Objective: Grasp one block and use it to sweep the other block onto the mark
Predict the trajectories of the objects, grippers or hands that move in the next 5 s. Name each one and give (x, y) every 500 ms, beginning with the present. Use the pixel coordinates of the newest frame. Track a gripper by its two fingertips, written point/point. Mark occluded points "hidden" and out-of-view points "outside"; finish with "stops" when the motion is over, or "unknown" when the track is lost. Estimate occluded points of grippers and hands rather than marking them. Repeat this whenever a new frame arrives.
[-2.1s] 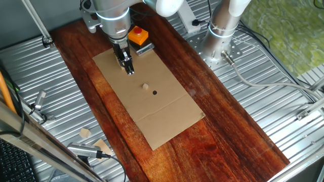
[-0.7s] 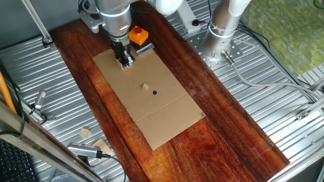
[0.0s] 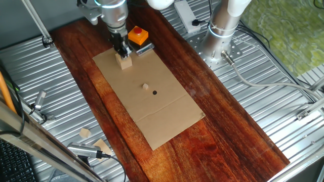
gripper: (124, 59)/(124, 59) (124, 51)/(124, 51) (122, 47)/(122, 47) stops

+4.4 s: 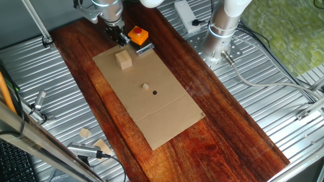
gripper: (122, 47)/(122, 47) (121, 47)/(121, 47) (121, 45)/(121, 45) (120, 44)/(120, 44) (120, 47)/(120, 47) (121, 51)/(121, 51) (122, 53)/(122, 53) (123, 58)/(123, 58) stops

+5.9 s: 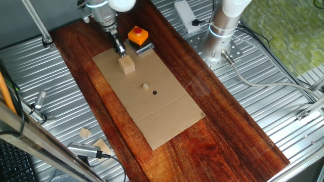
large wooden block: (127, 65) (127, 65) (127, 65) (127, 66) (128, 67) (131, 74) (134, 79) (135, 82) stops
gripper: (124, 59)/(124, 59) (124, 59)/(124, 59) (124, 60)/(124, 60) (124, 60)/(124, 60) (125, 63)/(125, 63) (129, 69)/(129, 69) (134, 76)/(134, 76) stops

